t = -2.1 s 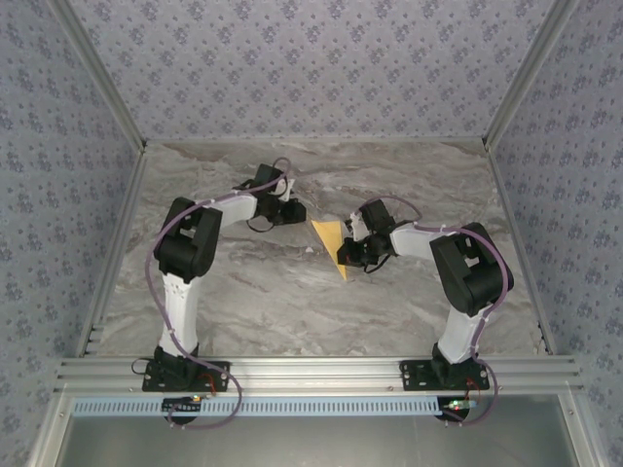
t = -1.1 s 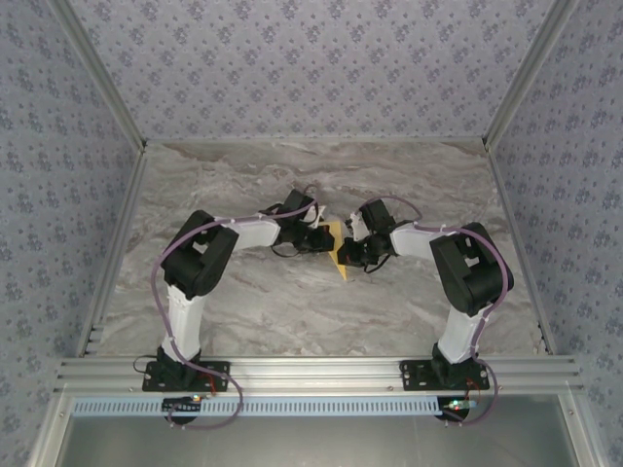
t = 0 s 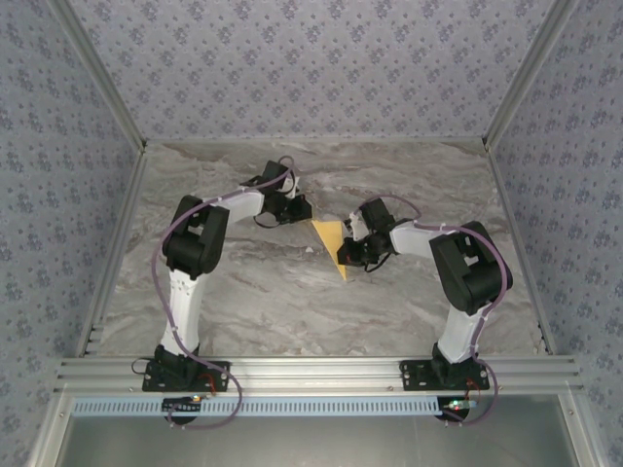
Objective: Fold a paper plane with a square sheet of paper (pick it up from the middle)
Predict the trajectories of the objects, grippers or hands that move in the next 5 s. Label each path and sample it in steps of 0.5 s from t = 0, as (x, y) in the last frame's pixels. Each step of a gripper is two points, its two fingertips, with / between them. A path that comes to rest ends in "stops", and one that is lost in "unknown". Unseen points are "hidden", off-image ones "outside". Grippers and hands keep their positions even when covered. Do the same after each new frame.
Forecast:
yellow paper plane: (332, 241) (332, 242) (332, 242) (332, 243) (330, 249) (330, 233) (330, 239) (328, 245) (321, 249) stops
robot's left gripper: (308, 217)/(310, 216) (300, 215)/(316, 212) (324, 232)/(345, 232) (319, 242)/(334, 242) (311, 244)/(314, 243) (321, 224)/(322, 224) (324, 227)/(325, 227) (312, 237)/(313, 237) (302, 250)/(303, 249) stops
robot's right gripper: (339, 262)/(339, 262) (348, 232)/(367, 238) (381, 240)/(404, 254) (383, 239)/(405, 253) (383, 239)/(405, 253) (378, 238)/(399, 252) (377, 236)/(399, 250) (371, 238)/(392, 251) (332, 242)/(350, 245) (318, 252)/(333, 251) (313, 259)/(331, 258)

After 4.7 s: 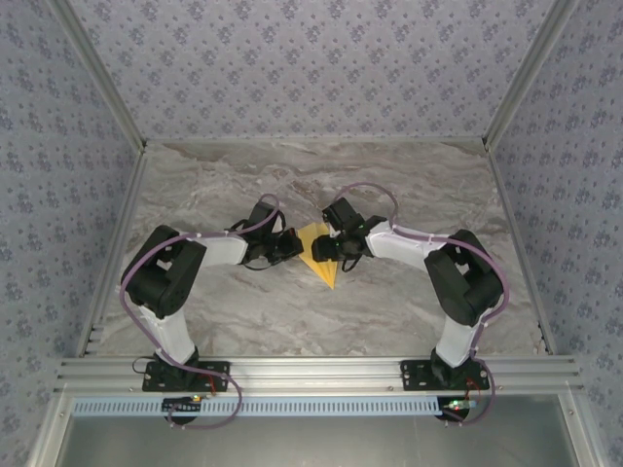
yellow paper plane: (318, 250) (320, 250) (322, 250) (326, 246) (341, 224) (354, 210) stops
robot's left gripper: (302, 250)/(302, 250) (302, 250)/(302, 250) (296, 253)/(305, 249) (264, 242)/(287, 230) (245, 246)/(274, 232) (236, 249)/(267, 237) (230, 247)/(262, 235) (182, 223)/(214, 207) (151, 249)/(185, 236) (167, 228)/(200, 222) (177, 229)/(209, 225)
robot's right gripper: (317, 254)/(335, 253) (311, 263)/(327, 261) (321, 263)/(327, 262) (326, 260)/(330, 259) (334, 248)/(335, 248) (354, 215)/(356, 216) (354, 219)/(359, 219) (382, 182)/(416, 190) (433, 233)/(468, 242) (425, 219)/(459, 225) (417, 224)/(450, 227)

